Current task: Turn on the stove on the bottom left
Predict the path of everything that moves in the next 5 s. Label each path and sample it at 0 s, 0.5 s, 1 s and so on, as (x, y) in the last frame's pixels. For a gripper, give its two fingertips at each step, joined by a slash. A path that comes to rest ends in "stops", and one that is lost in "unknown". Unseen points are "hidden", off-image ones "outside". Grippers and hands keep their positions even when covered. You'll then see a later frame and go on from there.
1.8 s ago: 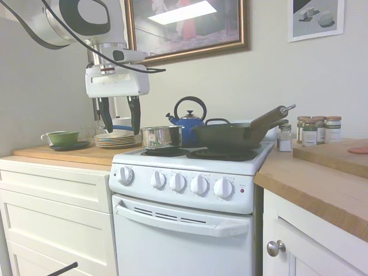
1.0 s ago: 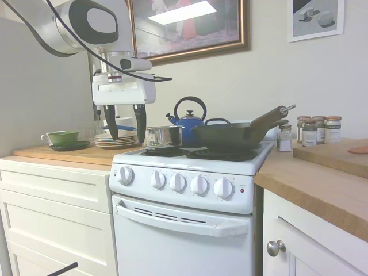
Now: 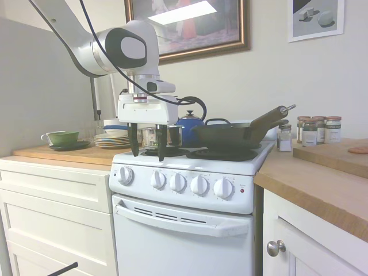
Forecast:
gripper: (160, 157)/(139, 153) (162, 161)/(142, 157) (159, 160)/(145, 158) (156, 159)/(152, 158) (154, 164)/(154, 164) (156, 166)/(156, 166) (157, 169)/(157, 169) stops

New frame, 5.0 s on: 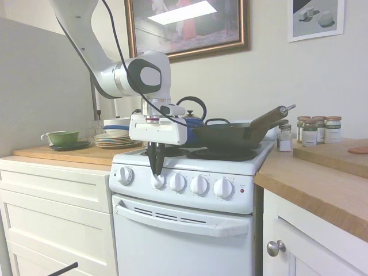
gripper: (156, 171)/(156, 171) (156, 169)/(156, 169) (155, 171)/(155, 171) (154, 172)/(154, 172) (152, 176)/(152, 176) (150, 183)/(150, 183) (149, 186)/(149, 186) (150, 187)/(150, 187) (149, 184)/(149, 184) (146, 176)/(146, 176) (140, 173)/(140, 173)

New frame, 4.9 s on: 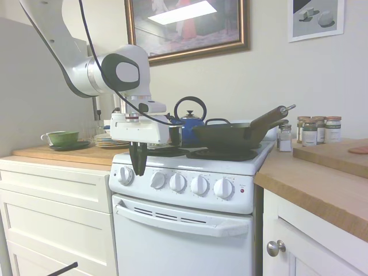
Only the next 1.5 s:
gripper: (140, 172)/(140, 172) (139, 178)/(139, 178) (144, 176)/(137, 174) (148, 174)/(134, 170)

